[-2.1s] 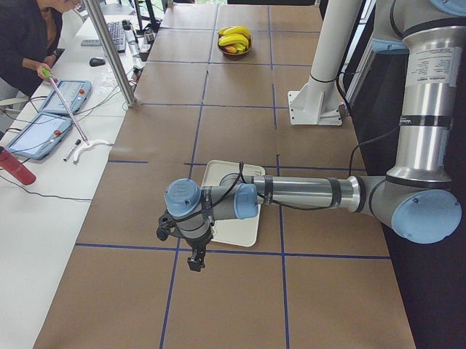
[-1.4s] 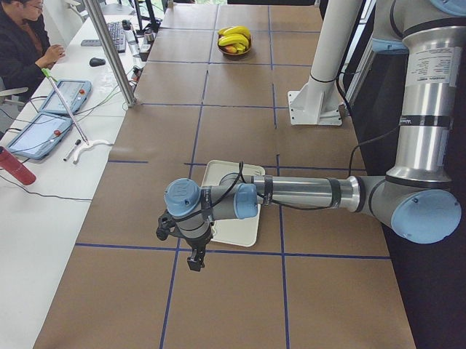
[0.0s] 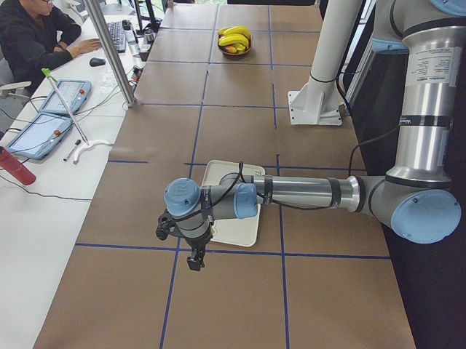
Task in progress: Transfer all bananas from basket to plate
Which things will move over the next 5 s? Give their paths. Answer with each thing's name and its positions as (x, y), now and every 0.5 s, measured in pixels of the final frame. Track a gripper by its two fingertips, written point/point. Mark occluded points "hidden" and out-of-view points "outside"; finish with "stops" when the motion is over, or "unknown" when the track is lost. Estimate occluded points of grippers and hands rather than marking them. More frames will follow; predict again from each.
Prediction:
robot's left gripper: (202, 265)/(210, 238) (200, 259)/(208, 233) (198, 250)/(207, 224) (201, 246)/(206, 220) (201, 249)/(206, 223) (201, 250)/(206, 224) (201, 249)/(206, 223) (200, 249)/(206, 222) (201, 249)/(206, 222) (200, 248)/(205, 221) (191, 238)/(197, 212)
robot's right gripper: outside outside (220, 3)/outside (217, 12)/(215, 7) (215, 27)/(213, 20) (222, 39)/(221, 30) (229, 45)/(228, 35) (231, 45)/(229, 35) (231, 42)/(230, 37) (232, 33)/(231, 29) (224, 34)/(224, 31)

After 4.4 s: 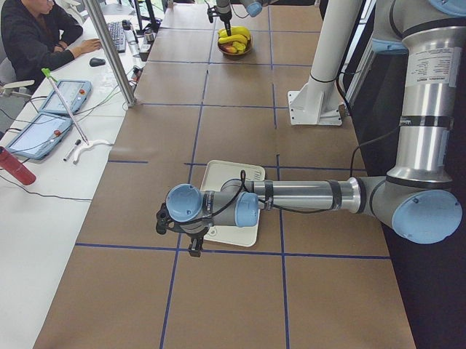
yellow banana: (233, 39) (227, 39) (221, 40) (215, 41) (214, 43) (213, 46) (213, 49) (215, 52) (216, 53) stops
robot's left gripper: (200, 248)/(205, 222) (196, 243)/(201, 217) (174, 212)/(178, 187) (174, 158)/(171, 135) (196, 113)/(186, 94) (214, 87)/(198, 74) (227, 78)/(211, 67) (229, 73)/(213, 63) (232, 72)/(216, 63) (233, 71)/(219, 63) (230, 70)/(221, 65)
robot's right gripper: (231, 35)/(230, 31) (228, 33)/(227, 30) (213, 32)/(214, 31) (207, 33)/(208, 32) (210, 38)/(212, 39) (212, 42)/(214, 43) (211, 42)/(212, 42) (211, 43)/(213, 44) (215, 45)/(216, 46) stops

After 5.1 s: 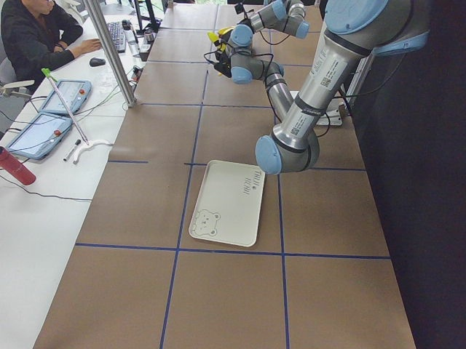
yellow banana: (219, 52) (217, 64) (214, 76) (212, 88) (215, 126) (219, 166) (220, 194) (220, 215) (221, 218) stops
robot's left gripper: (230, 70)/(222, 65) (227, 70)/(220, 66) (215, 76)/(208, 72) (212, 96)/(206, 91) (214, 133)/(210, 126) (213, 180)/(213, 172) (209, 214)/(211, 206) (208, 224)/(210, 216) (209, 229)/(212, 220) (208, 231)/(213, 211) (206, 228)/(211, 207)
robot's right gripper: (215, 45)/(217, 46) (217, 41)/(220, 44) (222, 35)/(223, 38) (227, 32)/(227, 34) (223, 34)/(224, 33) (223, 36)/(223, 34) (223, 36)/(223, 35) (223, 37)/(224, 35) (223, 37)/(224, 35) (222, 36)/(223, 34) (216, 33)/(217, 28)

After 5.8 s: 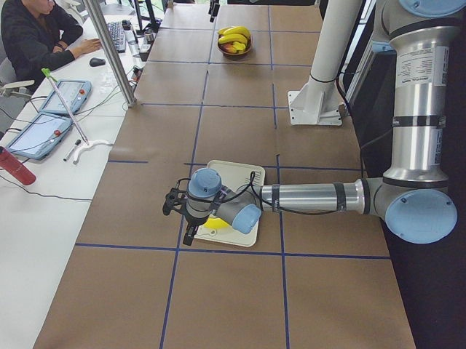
yellow banana: (236, 31) (236, 31) (236, 31) (236, 31) (236, 31) (236, 30) (235, 28) (227, 28) (219, 28) (213, 31) (215, 43)
robot's left gripper: (189, 241)/(197, 219) (185, 242)/(194, 219) (187, 241)/(195, 219) (188, 239)/(197, 216) (189, 238)/(197, 215) (189, 238)/(197, 215) (191, 235)/(199, 212) (191, 231)/(197, 208) (189, 207)/(191, 184) (192, 169)/(189, 149) (200, 133)/(189, 116)
robot's right gripper: (213, 21)/(211, 14) (218, 22)/(216, 15) (226, 26)/(225, 19) (236, 32)/(233, 26) (238, 33)/(235, 27) (238, 32)/(236, 29) (237, 26)/(235, 23) (230, 16)/(228, 14) (215, 13)/(215, 12) (210, 30)/(210, 29) (212, 42)/(213, 41)

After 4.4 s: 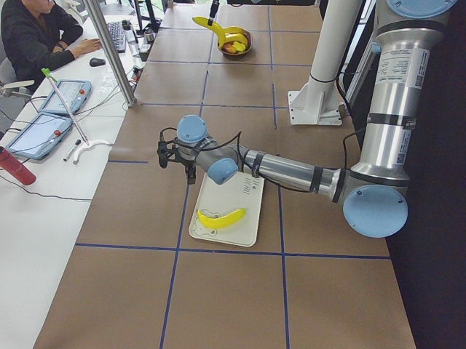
yellow banana: (213, 28) (214, 40) (216, 52) (217, 55) (217, 55) (217, 55) (217, 55) (213, 56) (210, 56) (209, 75) (209, 111)
robot's left gripper: (191, 179)/(189, 158) (198, 140)/(189, 122) (207, 112)/(193, 98) (223, 89)/(208, 78) (228, 81)/(212, 71) (230, 77)/(216, 67) (227, 75)/(219, 70) (225, 75)/(218, 71) (221, 78)/(214, 73) (213, 91)/(206, 85) (205, 117)/(200, 110)
robot's right gripper: (210, 25)/(211, 24) (211, 40)/(212, 39) (215, 47)/(216, 46) (216, 51)/(217, 50) (218, 54)/(219, 52) (218, 53)/(219, 52) (219, 53)/(219, 52) (220, 52)/(221, 50) (225, 44)/(225, 43) (231, 37)/(230, 37) (223, 36)/(222, 34)

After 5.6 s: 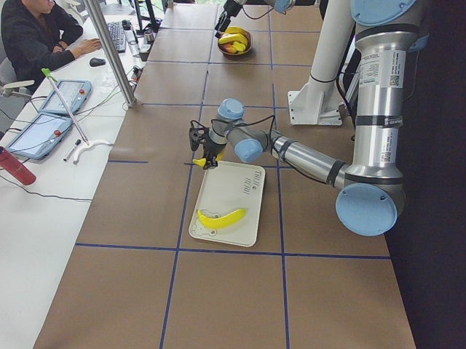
yellow banana: (210, 157) (215, 176) (219, 194) (222, 205) stops
robot's left gripper: (205, 168)/(204, 160) (205, 197)/(205, 189) (207, 215)/(208, 208) (210, 218)/(212, 208) (213, 214)/(217, 197) (217, 193)/(220, 177) (217, 184)/(220, 167) stops
robot's right gripper: (217, 37)/(217, 30) (213, 35)/(213, 27) (212, 33)/(211, 26) (211, 31)/(211, 24) (210, 30)/(209, 23) (219, 30)/(216, 22) (225, 36)/(224, 28) (229, 42)/(228, 34) (232, 42)/(230, 35) (232, 41)/(230, 37) (229, 35)/(229, 31)

